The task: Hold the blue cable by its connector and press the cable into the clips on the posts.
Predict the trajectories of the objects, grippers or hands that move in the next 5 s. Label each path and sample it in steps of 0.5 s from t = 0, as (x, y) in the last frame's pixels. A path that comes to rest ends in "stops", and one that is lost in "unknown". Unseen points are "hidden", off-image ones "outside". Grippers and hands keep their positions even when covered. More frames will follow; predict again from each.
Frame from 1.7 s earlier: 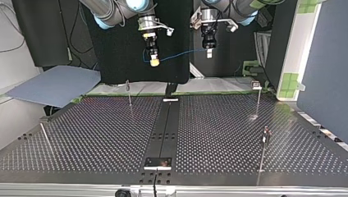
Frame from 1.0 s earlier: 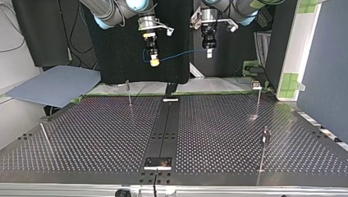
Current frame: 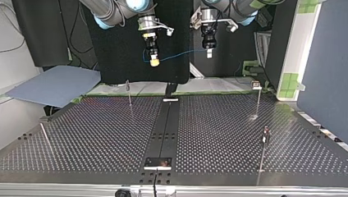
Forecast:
blue cable: (197, 51) (197, 51) (197, 51) (197, 51) (197, 51) (204, 45) (208, 45) (209, 51) (209, 61) (208, 73) (211, 85)
robot's left gripper: (209, 57) (209, 57) (209, 57) (209, 57) (209, 57) (209, 50) (209, 49) (214, 52) (216, 64) (221, 78) (233, 93)
robot's right gripper: (156, 62) (156, 62) (156, 62) (156, 62) (156, 62) (169, 60) (176, 54) (178, 60) (173, 74) (162, 88) (157, 99)

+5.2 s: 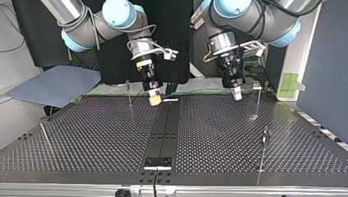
blue cable: (213, 89) (217, 89) (223, 93) (230, 98) (237, 105) (245, 112) (249, 120) (251, 125) (253, 129) (254, 133) (254, 135)
robot's left gripper: (238, 98) (248, 96) (251, 98) (258, 105) (270, 115) (284, 127) (286, 132) (292, 140) (291, 144) (292, 149) (295, 159)
robot's right gripper: (158, 100) (160, 107) (170, 109) (175, 113) (181, 118) (193, 123) (198, 126) (195, 129) (190, 132) (180, 140) (170, 148)

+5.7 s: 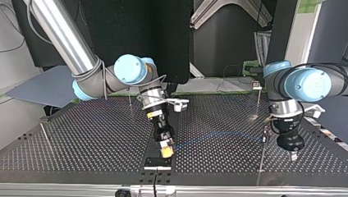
robot's left gripper: (295, 159) (293, 153) (285, 145) (282, 129) (277, 116) (272, 115) (271, 120) (269, 120) (268, 118) (264, 117) (249, 123)

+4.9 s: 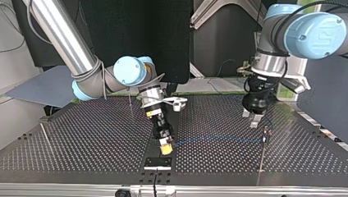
blue cable: (252, 140) (252, 140) (252, 140) (252, 141) (252, 141) (252, 141) (250, 140) (245, 127) (241, 123) (237, 118) (234, 112)
robot's left gripper: (251, 120) (243, 131) (243, 141) (243, 148) (245, 154) (246, 153) (242, 149) (233, 135) (216, 120) (199, 103) (194, 90)
robot's right gripper: (169, 147) (169, 147) (168, 148) (168, 147) (167, 147) (167, 147) (168, 146) (165, 132) (162, 122) (158, 113) (156, 96)

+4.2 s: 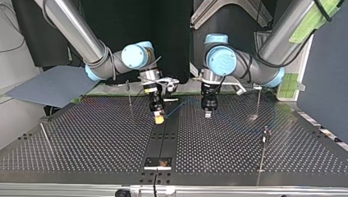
blue cable: (239, 121) (236, 116) (233, 111) (231, 110) (228, 105) (225, 103) (222, 96) (219, 83) (216, 75) (214, 77) (213, 80)
robot's left gripper: (208, 116) (196, 97) (193, 89) (191, 85) (185, 83) (180, 77) (170, 70) (159, 63) (154, 66) (151, 66) (145, 73)
robot's right gripper: (161, 118) (157, 107) (155, 89) (150, 73) (143, 66) (137, 68) (131, 65) (122, 68) (115, 71) (114, 71) (109, 74)

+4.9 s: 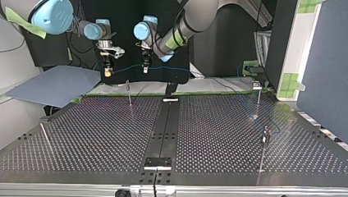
blue cable: (213, 79) (212, 83) (210, 86) (209, 91) (208, 91) (208, 90) (208, 92) (207, 94) (207, 96) stops
robot's left gripper: (146, 72) (145, 73) (143, 77) (143, 81) (142, 83) (141, 86) (143, 89) (144, 90) (142, 97) (145, 102) (145, 101)
robot's right gripper: (110, 73) (106, 76) (99, 81) (96, 84) (96, 87) (95, 89) (94, 90) (93, 93) (92, 96) (92, 99) (91, 101)

